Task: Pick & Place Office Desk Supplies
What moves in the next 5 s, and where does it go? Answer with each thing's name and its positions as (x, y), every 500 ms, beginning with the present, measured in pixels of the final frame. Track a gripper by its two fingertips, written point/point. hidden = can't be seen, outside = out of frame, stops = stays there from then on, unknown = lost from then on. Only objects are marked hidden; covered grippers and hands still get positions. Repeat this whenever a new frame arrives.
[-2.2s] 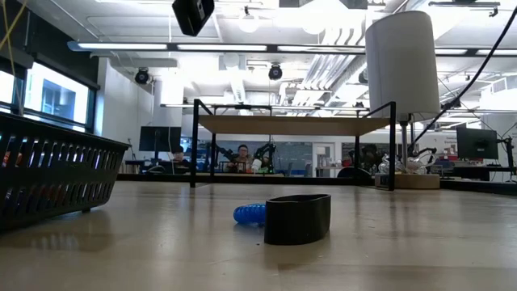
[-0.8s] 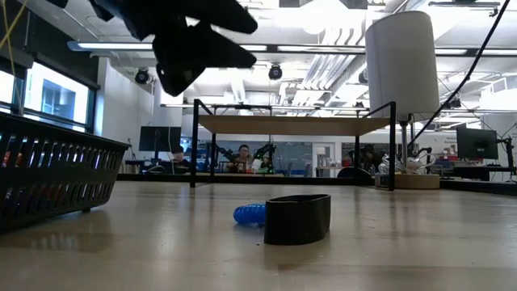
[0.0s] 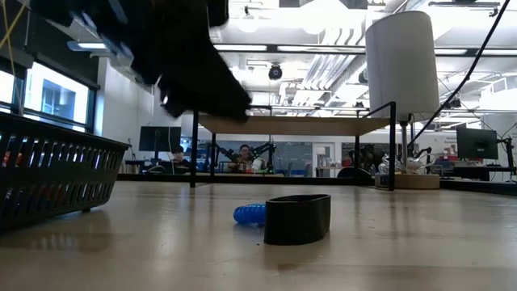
blue coiled band: (258, 213) (258, 213) (258, 213) (258, 213) (258, 213) (253, 213) (245, 212) (236, 188) (183, 111) (53, 64) (6, 62)
robot's left gripper: (246, 116)/(248, 102) (279, 63)/(274, 41) (267, 145)/(271, 140) (263, 157)/(270, 148) (279, 150)/(286, 142) (263, 194)/(268, 199) (226, 251)/(223, 263) (223, 240)/(223, 240) (202, 56)/(202, 56) outside outside

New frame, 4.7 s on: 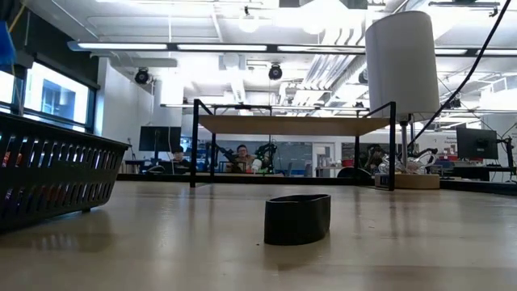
blue coiled band: (2, 45) (9, 72) (16, 100) (21, 106) hidden hidden hidden hidden hidden hidden hidden
robot's left gripper: outside (3, 82)/outside (32, 88)/(28, 87) (30, 88)/(25, 87) (25, 85)/(18, 83) (16, 91)/outside (15, 44)/outside outside outside outside outside
robot's right gripper: outside outside outside outside/(512, 32) outside/(451, 26) outside outside outside (355, 123)/(317, 127) (315, 195)/(282, 180) (322, 197)/(283, 184)

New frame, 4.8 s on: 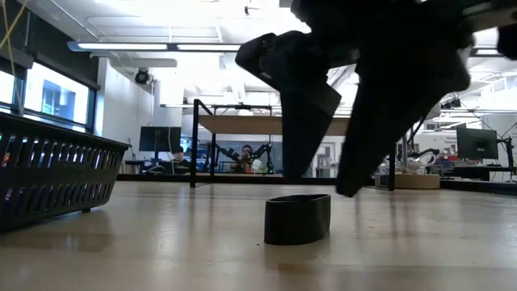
wide black band: (297, 220) (296, 219) (293, 219) (288, 219) (313, 173) (369, 59) hidden hidden hidden hidden hidden
robot's right gripper: (336, 199)/(292, 187) (331, 208)/(289, 196) (317, 229)/(281, 214) (314, 235)/(284, 222) (316, 222)/(315, 222) (366, 48)/(366, 48) outside outside stops

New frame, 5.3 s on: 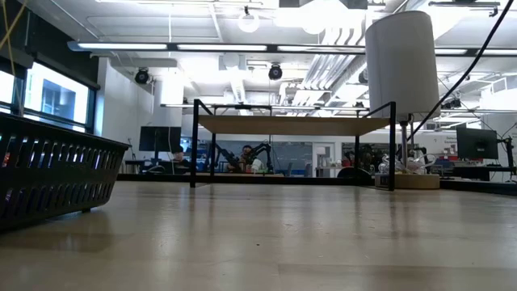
black plastic basket: hidden hidden hidden hidden hidden hidden hidden hidden (486, 47) (380, 34) (331, 45)
robot's left gripper: outside outside outside outside outside outside outside outside outside (148, 8)/outside (157, 52)/(151, 48)
robot's right gripper: outside outside outside outside outside outside outside outside outside (392, 30)/(392, 30) (313, 53)/(313, 53)

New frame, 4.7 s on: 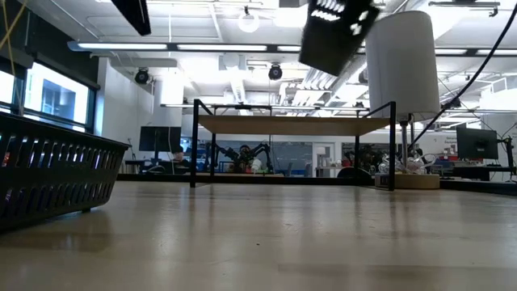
black plastic basket: (338, 29) (326, 55) (314, 81) (339, 99) (344, 100) (349, 102) stops
robot's left gripper: (147, 34)/(141, 26) (164, 58)/(158, 55) (159, 63)/(152, 62) (158, 65)/(151, 64) (165, 65)/(159, 64) (166, 65)/(161, 64) (166, 65)/(161, 64) (171, 66)/(166, 64) (99, 60)/(84, 50) (9, 4)/outside outside
robot's right gripper: (347, 29)/(347, 29) (314, 75)/(314, 75) (319, 82)/(319, 82) (351, 101)/(351, 101) (358, 108)/(358, 108) (363, 106)/(363, 106) (366, 103)/(363, 103) (371, 75)/(368, 75) outside outside outside

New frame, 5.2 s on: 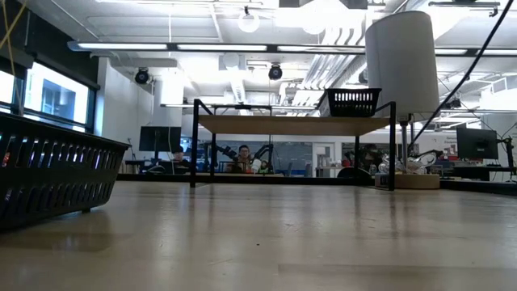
black plastic basket: (52, 171) (52, 171) (52, 171) (52, 171) (61, 125) (158, 58) (219, 45) (235, 63) (236, 75) (236, 88) (233, 95)
robot's left gripper: outside outside outside outside outside (142, 3)/(142, 3) (229, 32)/(229, 32) (242, 53)/(242, 53) (231, 69)/(231, 69) (236, 83)/(236, 83) (233, 93)/(233, 93)

